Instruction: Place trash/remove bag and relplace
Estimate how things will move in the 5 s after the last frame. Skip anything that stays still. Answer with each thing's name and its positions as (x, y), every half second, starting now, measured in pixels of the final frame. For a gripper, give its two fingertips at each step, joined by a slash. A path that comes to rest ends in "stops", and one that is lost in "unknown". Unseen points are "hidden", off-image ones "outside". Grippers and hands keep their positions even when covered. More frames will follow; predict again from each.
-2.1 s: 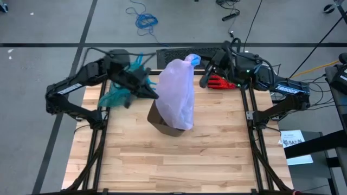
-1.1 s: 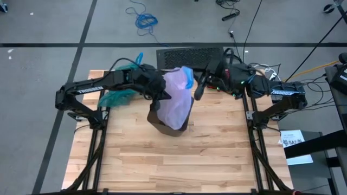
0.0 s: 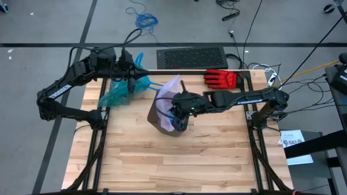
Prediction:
purple trash bag with blue drawstring: (168, 105) (168, 105) (169, 106) (170, 108) (171, 110) (171, 111) (169, 115) (170, 115) (170, 116) (170, 119) (169, 121)
robot's left gripper: (149, 73)/(149, 73) (144, 70)/(144, 70) (138, 71)/(138, 71) (133, 69)/(133, 69) (135, 68)/(135, 68) (136, 72)/(136, 72) (135, 74)/(135, 74) (134, 75)/(134, 75) stops
robot's right gripper: (167, 112)/(167, 112) (168, 123)/(170, 121) (176, 119)/(179, 112) (179, 116)/(182, 109) (181, 102)/(183, 92) (181, 76)/(181, 76) (169, 99)/(169, 99) (175, 99)/(175, 99) (162, 97)/(162, 97) (167, 109)/(167, 109) (168, 106)/(168, 106)

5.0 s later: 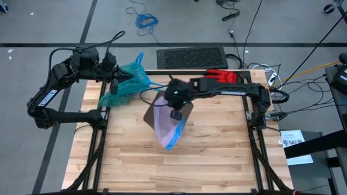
purple trash bag with blue drawstring: (169, 121) (169, 120) (169, 119) (168, 118) (166, 128) (166, 128) (167, 123) (169, 116) (170, 113) stops
brown trash bin: (169, 116) (169, 116) (169, 116) (168, 124) (165, 123) (165, 123) (166, 121) (169, 115) (170, 112) stops
robot's left gripper: (133, 76)/(133, 76) (133, 76)/(133, 76) (133, 76)/(133, 76) (132, 77)/(132, 77) (132, 77)/(132, 77) (132, 78)/(132, 78) (130, 80)/(130, 80) (128, 81)/(128, 81) stops
robot's right gripper: (168, 106)/(168, 106) (156, 109)/(156, 109) (167, 114)/(167, 114) (166, 113)/(166, 113) (155, 114)/(155, 114) (149, 116)/(149, 116) (159, 126)/(159, 126) (166, 115)/(166, 115) (166, 106)/(166, 106) (165, 109)/(166, 105) (168, 103)/(169, 98)

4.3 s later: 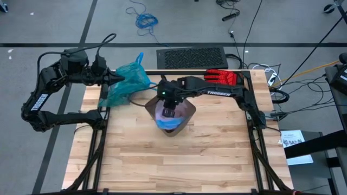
purple trash bag with blue drawstring: (170, 113) (170, 113) (170, 114) (170, 114) (169, 113) (169, 111) (169, 105) (170, 105) (170, 107) stops
robot's left gripper: (126, 79)/(126, 79) (126, 79)/(126, 79) (126, 79)/(126, 79) (127, 80)/(127, 80) (126, 80)/(126, 80) (125, 80)/(125, 80) (125, 76)/(125, 76) (130, 72)/(130, 72) (132, 73)/(132, 73) (137, 70)/(137, 70) (146, 77)/(146, 77)
robot's right gripper: (165, 106)/(166, 102) (166, 108)/(167, 104) (170, 123)/(169, 117) (163, 130)/(163, 124) (159, 129)/(159, 127) (159, 104)/(159, 104) (166, 75)/(166, 75) (169, 68)/(170, 67) (183, 68)/(188, 63) (193, 82)/(194, 78) (195, 89)/(194, 87)

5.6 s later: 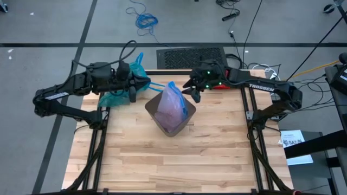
robot's left gripper: (150, 79)/(151, 80) (154, 84)/(155, 86) (156, 82)/(156, 84) (161, 84)/(162, 86) (161, 84)/(162, 86) (161, 84)/(162, 86) (161, 84)/(161, 86) (160, 84)/(160, 84) (163, 88)/(163, 89) (166, 94)/(166, 100) (167, 92)/(166, 99)
robot's right gripper: (181, 92)/(183, 88) (178, 94)/(179, 90) (173, 92)/(174, 90) (176, 86)/(176, 86) (178, 96)/(179, 91) (170, 94)/(170, 93) (172, 86)/(172, 86) stops

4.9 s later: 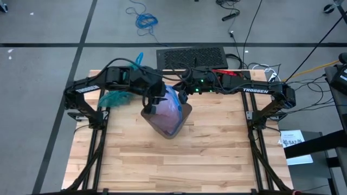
robot's left gripper: (167, 92)/(167, 99) (167, 93)/(167, 98) (163, 97)/(163, 97) (162, 95)/(162, 96) (166, 91)/(166, 97) (169, 88)/(169, 95) (166, 93)/(166, 97) (165, 91)/(165, 91) (166, 90)/(166, 96) (168, 91)/(168, 97) (163, 96)/(163, 96)

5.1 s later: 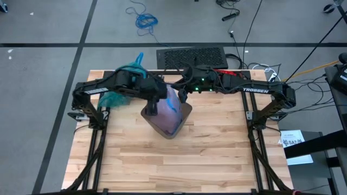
purple trash bag with blue drawstring: (166, 111) (165, 105) (164, 105) (165, 110) (165, 112) (164, 111) (164, 110) (164, 111) (164, 112) (163, 108) (161, 105)
robot's left gripper: (161, 96)/(161, 96) (151, 93)/(151, 93) (146, 89)/(146, 89) (138, 79)/(138, 79) (138, 83)/(138, 83) (155, 102)/(153, 108) (160, 100)/(157, 109) (163, 102)/(160, 110) (158, 106)/(158, 107) (148, 96)/(148, 96) (140, 90)/(140, 90)
robot's right gripper: (171, 86)/(171, 86) (174, 76)/(174, 76) (179, 95)/(180, 90) (172, 119)/(174, 112) (164, 117)/(165, 116) (162, 113)/(162, 113) (161, 113)/(161, 113) (161, 114)/(161, 114) (161, 116)/(162, 115) (169, 120)/(171, 113) (167, 124)/(169, 119)

